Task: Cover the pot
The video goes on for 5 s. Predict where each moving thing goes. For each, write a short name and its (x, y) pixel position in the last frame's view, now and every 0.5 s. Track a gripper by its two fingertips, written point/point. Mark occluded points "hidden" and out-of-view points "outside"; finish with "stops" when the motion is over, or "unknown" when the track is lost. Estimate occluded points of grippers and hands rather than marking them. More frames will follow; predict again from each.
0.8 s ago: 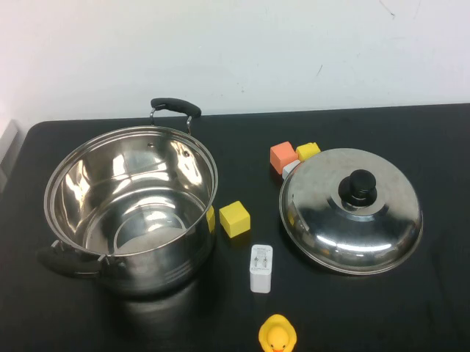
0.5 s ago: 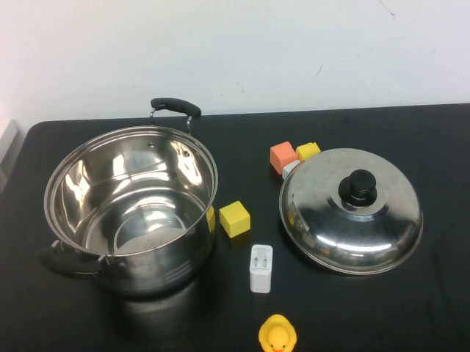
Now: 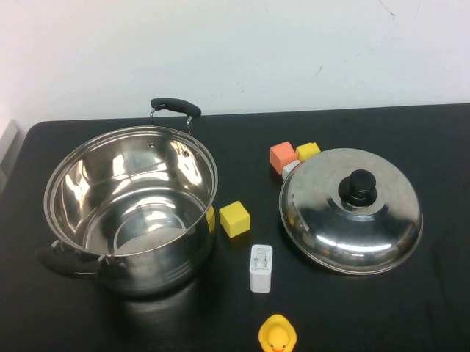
steel pot lid with black knob: (351, 210) (351, 210) (351, 210) (351, 210) (351, 210) (351, 210) (351, 210) (353, 206) (356, 200) (341, 179) (271, 170)
robot's right gripper: outside outside outside outside outside (388, 158)/(429, 142) (353, 181)/(387, 166) (340, 191)/(372, 176) (338, 192)/(365, 179) (362, 131)/(387, 119) (221, 128)/(244, 109)

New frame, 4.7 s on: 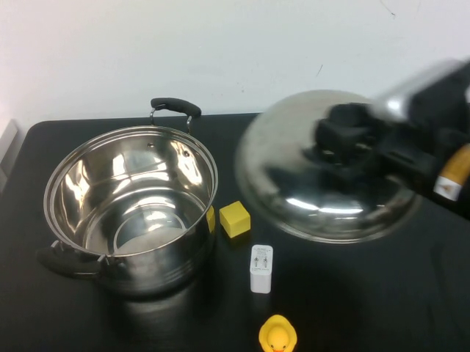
steel pot lid with black knob: (330, 166) (231, 173) (133, 180) (133, 180) (132, 183) (130, 186) (129, 189) stops
robot's right gripper: (320, 131)/(344, 117) (151, 142)/(173, 121) (109, 147)/(131, 131) (108, 149)/(130, 133) (108, 154)/(130, 139) (107, 163)/(130, 148) (111, 163)/(131, 146) (108, 168)/(137, 142) (180, 119)/(183, 115) (340, 218)/(340, 218) (433, 311)/(433, 311)

